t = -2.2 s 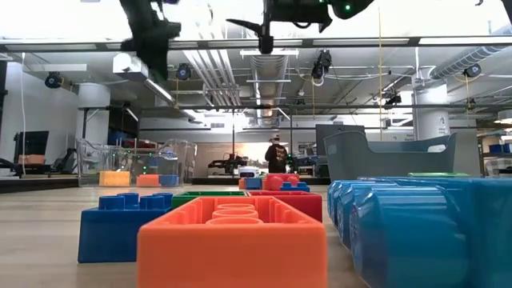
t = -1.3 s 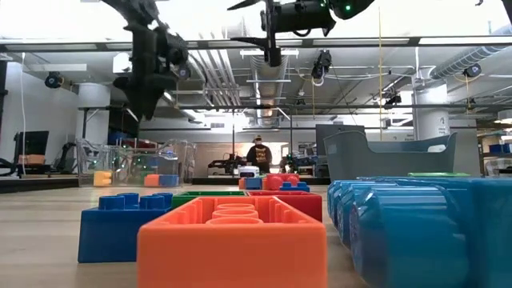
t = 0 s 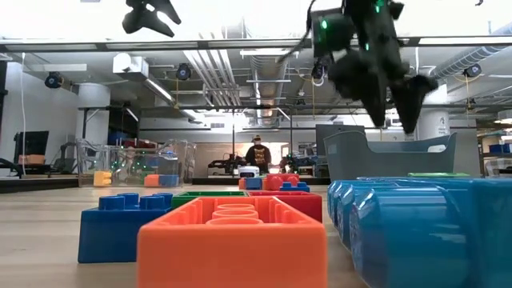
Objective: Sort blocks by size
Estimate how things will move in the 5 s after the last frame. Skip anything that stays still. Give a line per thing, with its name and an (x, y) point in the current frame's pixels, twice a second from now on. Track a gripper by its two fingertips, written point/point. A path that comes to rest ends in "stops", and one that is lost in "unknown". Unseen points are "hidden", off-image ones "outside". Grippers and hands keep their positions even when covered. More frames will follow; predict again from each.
red rectangular block: hidden hidden hidden (304, 95) hidden hidden hidden hidden (183, 55) (137, 119) (130, 178)
left gripper: (174, 36)/(180, 23) (178, 34)/(185, 22) (188, 45)/(194, 33) (208, 5)/(208, 0) outside outside outside outside (180, 53)/(186, 50) (131, 122)/(142, 122) (112, 138)/(134, 138)
right gripper: (409, 134)/(380, 127) (398, 184)/(368, 182) (387, 196)/(374, 196) (315, 99)/(302, 94) outside outside outside outside (242, 36)/(240, 0) (242, 46)/(238, 13) (240, 56)/(235, 22)

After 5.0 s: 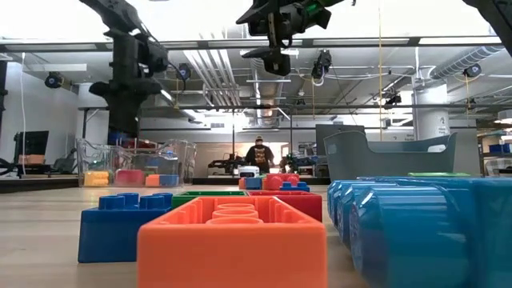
large light green block: (438, 181) (438, 181) (438, 181) (438, 181) (438, 181) (441, 178) (385, 117) (330, 151) (323, 177) (324, 157) (325, 127)
left gripper: (112, 138)/(134, 138) (145, 81)/(154, 76) (153, 66)/(160, 59) (161, 62)/(167, 55) (162, 78)/(169, 72) (165, 82)/(172, 75) (168, 81)/(175, 74) (170, 79)/(177, 72) (173, 76)/(180, 69) (175, 75)/(182, 67) (177, 73)/(184, 65)
right gripper: (240, 56)/(235, 22) (302, 88)/(288, 66) (377, 107)/(389, 84) (431, 153)/(450, 137) (437, 186)/(454, 183) (439, 181)/(453, 183) (386, 115)/(394, 118) (341, 92)/(345, 95) (323, 119)/(326, 122) (321, 118)/(323, 121) (322, 108)/(322, 112)

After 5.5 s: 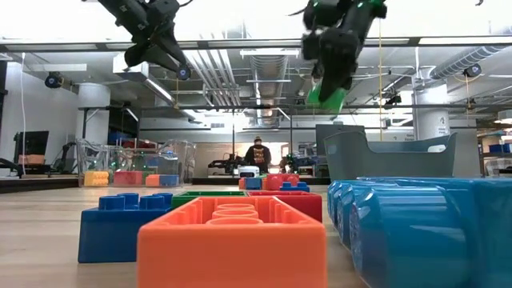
left gripper: (179, 72)/(186, 64) (180, 70)/(187, 61) (181, 67)/(187, 58) (182, 65)/(188, 55) (183, 60)/(189, 49) (210, 69)/(216, 52) (244, 82)/(250, 57) (272, 134)/(280, 120) (294, 180)/(302, 173) (299, 193)/(307, 188) (300, 197)/(308, 192)
right gripper: (323, 98)/(321, 102) (353, 109)/(345, 113) (382, 119)/(369, 124) (412, 129)/(394, 135) (360, 92)/(345, 87) (356, 66)/(347, 61) (365, 42)/(362, 39) (374, 49)/(370, 46) stops

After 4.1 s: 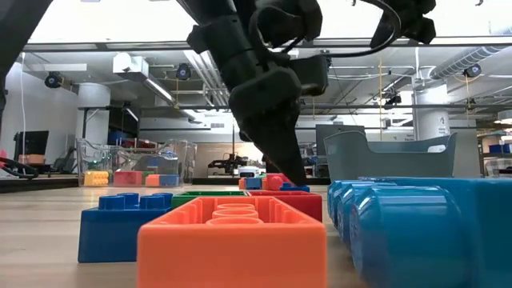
small blue block: (295, 190) (294, 190) (285, 178) (229, 130) (151, 121) (152, 139) (152, 157) (152, 171) stops
left gripper: (298, 189)/(306, 183) (299, 195)/(307, 189) (291, 185)/(299, 180) (234, 136)/(241, 132) (152, 121)/(163, 120) (151, 116)/(166, 114) (150, 110)/(168, 107) (150, 102)/(171, 94) (169, 80)/(187, 60) (195, 64)/(208, 41) (192, 60)/(202, 37)
right gripper: (374, 50)/(370, 47) (374, 50)/(370, 47) (374, 50)/(370, 47) (365, 49)/(362, 45) (333, 46)/(329, 42) (316, 58)/(312, 55) (298, 70)/(294, 67) (285, 80)/(280, 77) (286, 81)/(281, 78) (285, 86)/(280, 82) (295, 92)/(290, 87)

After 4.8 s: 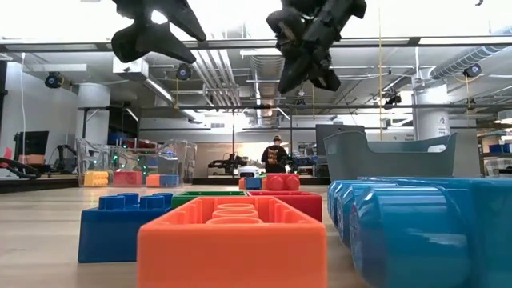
left gripper: (195, 62)/(206, 39) (188, 57)/(196, 34) (180, 54)/(186, 31) (174, 55)/(179, 36) (174, 55)/(181, 36) (176, 55)/(183, 37) (181, 19)/(183, 8) outside outside outside outside
right gripper: (283, 94)/(278, 90) (313, 89)/(308, 84) (359, 85)/(352, 81) (433, 110)/(425, 113) (419, 162)/(403, 158) (407, 190)/(381, 190) (362, 156)/(349, 157) outside outside outside outside

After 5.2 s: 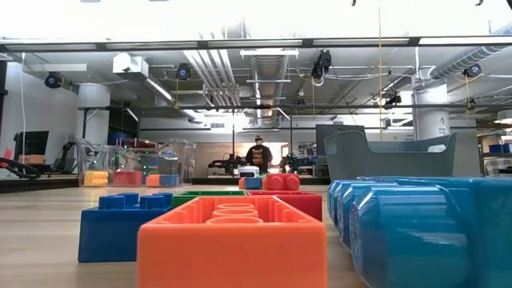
long blue block: hidden hidden (176, 45) (139, 105) (126, 122) (121, 126) (112, 172) (110, 181) stops
left gripper: outside outside (168, 40)/(174, 36) (133, 101)/(143, 100) (119, 119)/(131, 119) (117, 110)/(131, 110) (126, 94)/(140, 94) outside outside outside outside
right gripper: outside outside (262, 37)/(260, 2) (263, 65)/(251, 42) (266, 71)/(257, 52) (267, 72)/(257, 53) (264, 68)/(254, 48) (268, 89)/(252, 70) (315, 96)/(307, 91) (283, 124)/(278, 125) (285, 170)/(281, 172)

